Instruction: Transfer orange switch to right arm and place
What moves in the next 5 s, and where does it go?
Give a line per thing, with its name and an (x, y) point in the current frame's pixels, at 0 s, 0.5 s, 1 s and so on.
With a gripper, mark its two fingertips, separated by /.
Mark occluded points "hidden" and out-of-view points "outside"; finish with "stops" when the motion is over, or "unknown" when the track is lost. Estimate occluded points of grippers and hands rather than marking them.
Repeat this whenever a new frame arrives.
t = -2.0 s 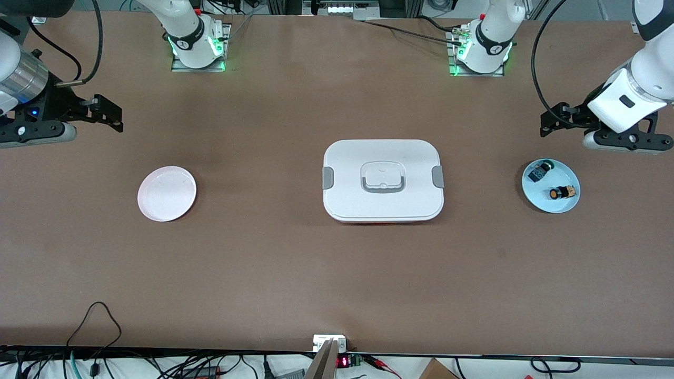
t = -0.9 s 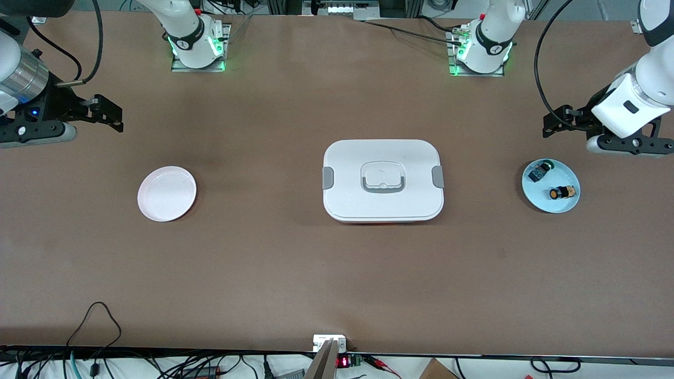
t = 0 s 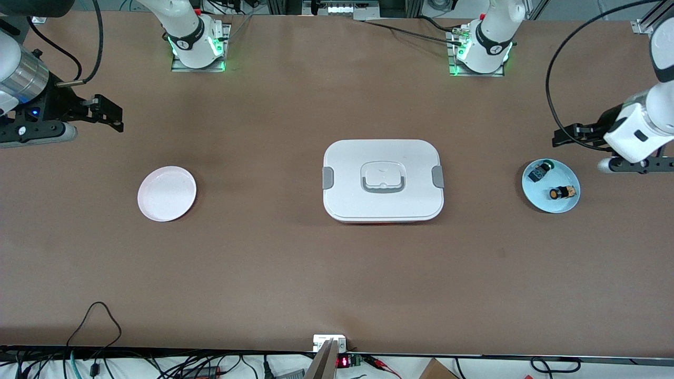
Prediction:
orange and black switch: (562, 193) (562, 193) (562, 193) (562, 193) (562, 193) (561, 192) (559, 193) (557, 193) (550, 187) (537, 182) (507, 181)
robot's left gripper: (554, 143)/(592, 143) (565, 157)/(596, 152) (566, 176)/(594, 173) (564, 182)/(589, 179) (552, 187)/(575, 184) (551, 191)/(574, 188) (553, 194)/(571, 192) (553, 195)/(571, 193) (546, 186)/(564, 185) (537, 181)/(551, 182) (509, 178)/(513, 185)

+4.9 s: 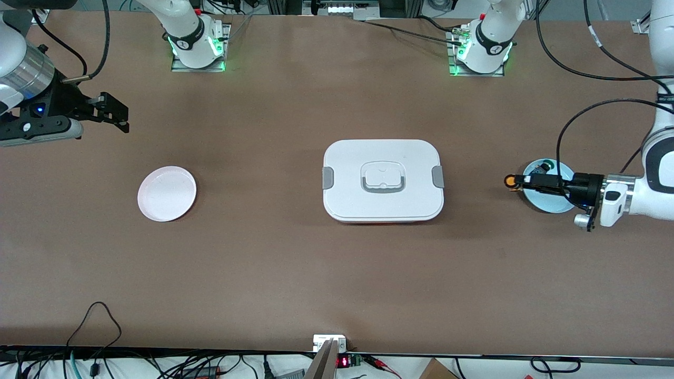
orange and black switch: (513, 182) (464, 174) (408, 168) (364, 164) (341, 159) (325, 156) (325, 156) (326, 155) (326, 154) (326, 153) (293, 158)
robot's left gripper: (514, 179)/(519, 184) (475, 167)/(467, 179) (413, 159)/(402, 182) (370, 150)/(360, 176) (348, 146)/(341, 174) (331, 140)/(325, 169) (332, 141)/(326, 170) (332, 142)/(326, 170) (332, 141)/(326, 170) (338, 139)/(330, 177) (348, 140)/(340, 178)
robot's right gripper: (82, 135)/(126, 130) (86, 136)/(129, 130) (106, 137)/(145, 130) (178, 138)/(206, 130) (228, 133)/(250, 138) (274, 136)/(289, 153) (306, 149)/(319, 168) (319, 149)/(333, 167) (326, 152)/(335, 164) (329, 155)/(335, 163) (318, 161)/(324, 170)

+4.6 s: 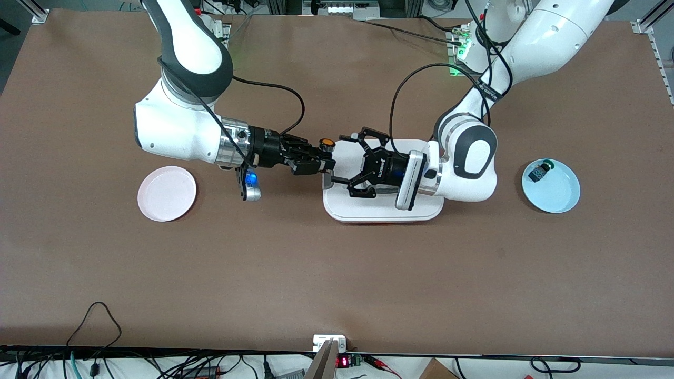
orange and black switch: (326, 153) (282, 159) (238, 166) (199, 172) (182, 177) (173, 182) (175, 187) stops
robot's left gripper: (338, 139)/(331, 177) (354, 140)/(346, 176) (384, 130)/(379, 163) (438, 128)/(442, 157) (488, 134)/(512, 155) (521, 156)/(559, 163) (533, 164)/(575, 167) (570, 148)/(611, 147) (564, 141)/(606, 141) stops
robot's right gripper: (328, 155)/(334, 164) (310, 162)/(316, 170) (250, 166)/(261, 168) (187, 178)/(201, 176) (169, 189)/(182, 186) (163, 191)/(175, 188) (165, 195)/(177, 193) (143, 201)/(172, 195) (119, 187)/(154, 178) (83, 143)/(125, 133) (76, 132)/(119, 121)

